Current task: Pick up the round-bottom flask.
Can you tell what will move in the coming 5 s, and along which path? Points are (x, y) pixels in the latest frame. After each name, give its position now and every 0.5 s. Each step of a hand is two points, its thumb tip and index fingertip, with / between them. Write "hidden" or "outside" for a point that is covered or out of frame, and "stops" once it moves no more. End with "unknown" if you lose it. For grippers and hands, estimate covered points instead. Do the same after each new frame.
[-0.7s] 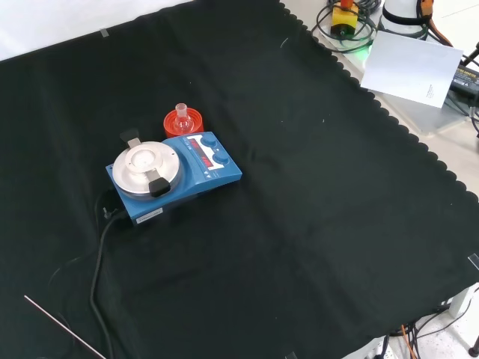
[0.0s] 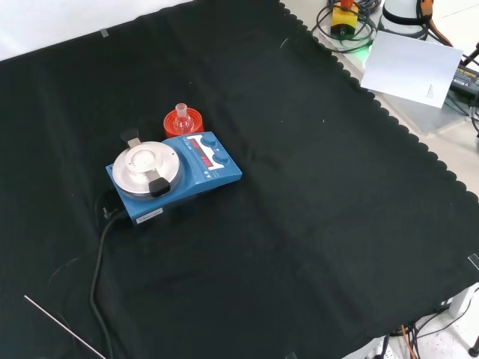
white five-fingered robot hand: outside outside outside (197, 15)/(147, 5) (181, 51)/(135, 37) (175, 77)/(132, 66) (179, 89)/(138, 82) (187, 96)/(148, 91) (194, 102)/(156, 99) (196, 107)/(160, 103) (195, 110)/(163, 108)

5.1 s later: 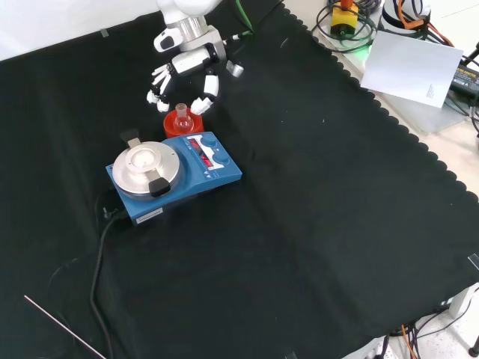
white five-fingered robot hand: (195, 111)/(164, 108) (193, 111)/(167, 109) (191, 113)/(171, 111) (188, 112)/(176, 110) (189, 115)/(172, 111) (191, 120)/(166, 116) (190, 125)/(163, 122) (189, 129)/(162, 126) (188, 130)/(165, 130) (186, 132)/(168, 133) (186, 130)/(169, 130)

